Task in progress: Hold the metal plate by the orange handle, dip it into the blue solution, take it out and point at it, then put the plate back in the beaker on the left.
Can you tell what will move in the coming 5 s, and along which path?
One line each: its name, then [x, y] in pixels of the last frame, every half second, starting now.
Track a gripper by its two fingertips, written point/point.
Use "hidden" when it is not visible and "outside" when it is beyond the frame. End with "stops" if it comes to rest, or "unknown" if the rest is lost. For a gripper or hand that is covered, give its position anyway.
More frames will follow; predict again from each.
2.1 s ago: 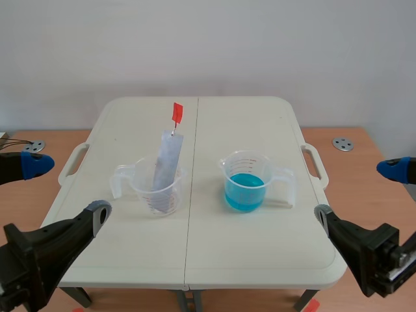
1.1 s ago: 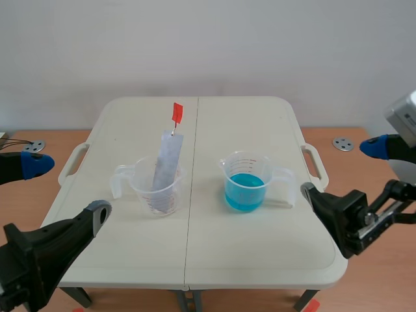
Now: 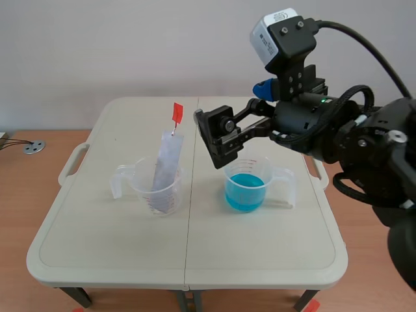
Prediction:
metal plate with orange handle: [166, 167] [166, 167] [166, 167] [166, 167] [166, 167] [161, 166] [155, 163] [148, 153] [144, 135] [143, 108] [158, 86]
robot's right gripper: [205, 114]/[259, 93] [190, 119]/[237, 104] [165, 109]/[211, 98] [154, 114]/[194, 107] [164, 112]/[186, 108] [168, 111]/[177, 110] [147, 112]/[148, 112] [143, 112]/[145, 112] [131, 86]/[132, 86] [126, 44]/[127, 43] outside

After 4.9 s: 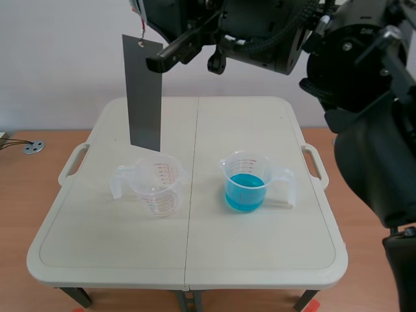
metal plate with orange handle: [143, 86] [216, 84] [251, 82] [250, 98] [248, 98] [248, 97] [247, 97] [246, 97] [249, 100] [251, 103] [252, 114]
robot's left gripper: outside outside [7, 213]/[7, 213] [96, 148]/[96, 148] [147, 148]/[147, 148] [184, 145]/[184, 145] [205, 148]/[205, 148] [208, 143]/[208, 143] [206, 147]/[206, 147] [133, 162]/[133, 162] [51, 202]/[51, 202]
robot's right gripper: outside [224, 7]/[225, 7] [260, 8]/[261, 8] [258, 28]/[259, 28] [258, 28]/[259, 28] [257, 28]/[259, 28] [257, 28]/[258, 28] [257, 27]/[258, 27] [262, 26]/[264, 26] [262, 35]/[263, 34] [262, 48]/[263, 48]

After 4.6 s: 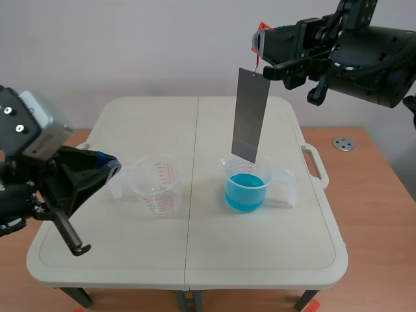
metal plate with orange handle: [251, 107] [253, 116] [255, 125] [256, 136] [256, 155] [254, 164] [254, 164] [254, 164] [254, 164] [254, 164] [257, 148]
robot's left gripper: [114, 165]/[114, 165] [41, 224]/[41, 224] [32, 265]/[32, 265] [37, 237]/[37, 237] stops
robot's right gripper: [261, 39]/[263, 39] [262, 49]/[263, 49] [262, 63]/[264, 62] [266, 85]/[267, 84] [267, 108]/[268, 108] [267, 122]/[268, 122] [267, 122]/[268, 122] [267, 122]/[268, 122] [267, 122]/[268, 122] [267, 122]/[268, 122] [267, 114]/[269, 113]

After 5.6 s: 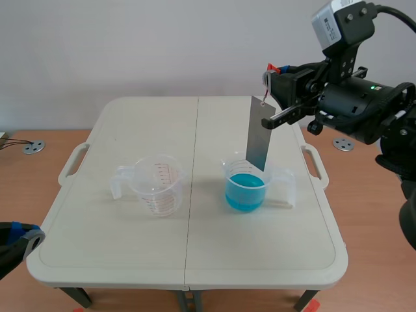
metal plate with orange handle: [260, 127] [256, 113] [252, 102] [248, 95] [245, 89] [245, 89] [245, 89] [245, 89] [245, 89] [235, 83] [213, 67]
robot's left gripper: [37, 235]/[37, 235] [38, 226]/[38, 226] [59, 172]/[59, 172] [119, 147]/[119, 147] [153, 147]/[153, 147] [191, 145]/[191, 145] [199, 138]/[199, 138] [199, 138]/[199, 138] [185, 139]/[185, 139] [121, 145]/[121, 145] [37, 201]/[37, 201]
robot's right gripper: [271, 76]/[272, 75] [269, 56]/[270, 56] [264, 29]/[266, 29] [259, 16]/[261, 16] [259, 16]/[261, 16] [259, 16]/[261, 15] [259, 15]/[261, 15] [259, 15]/[261, 15] [259, 15]/[261, 15] [259, 15]/[261, 15] outside

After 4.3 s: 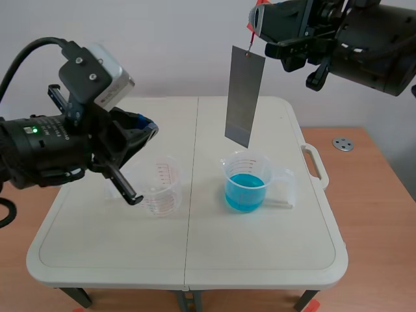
metal plate with orange handle: [244, 89] [222, 73] [199, 57] [154, 67] [143, 90] [142, 109] [140, 124] [140, 125] [147, 148] [153, 170] [153, 171]
robot's left gripper: [153, 128]/[153, 128] [67, 173]/[67, 173] outside outside outside outside stops
robot's right gripper: [259, 15]/[261, 15] [259, 13]/[261, 13] outside outside [137, 18]/[139, 18] [138, 51]/[139, 51] [135, 63]/[136, 62] [135, 66]/[136, 65] [139, 91]/[140, 91] [147, 126]/[148, 125] [145, 132]/[154, 128]

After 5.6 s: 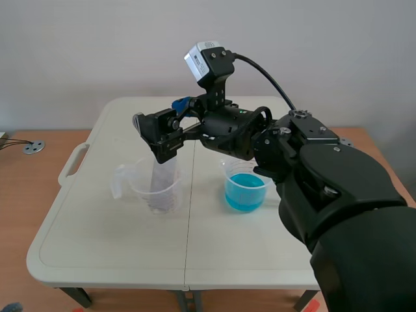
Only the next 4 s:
robot's left gripper: outside/[14, 301] outside/[14, 301] outside/[30, 227] [7, 104]/[66, 153] [64, 82]/[118, 131] [93, 85]/[145, 128] [93, 91]/[144, 133] stops
robot's right gripper: [140, 117]/[175, 106] [140, 114]/[185, 102] [200, 117]/[245, 103] [249, 158]/[296, 140] [262, 206]/[308, 180] [272, 198]/[318, 173] [272, 201]/[318, 176] [272, 205]/[318, 179] [272, 205]/[318, 179]

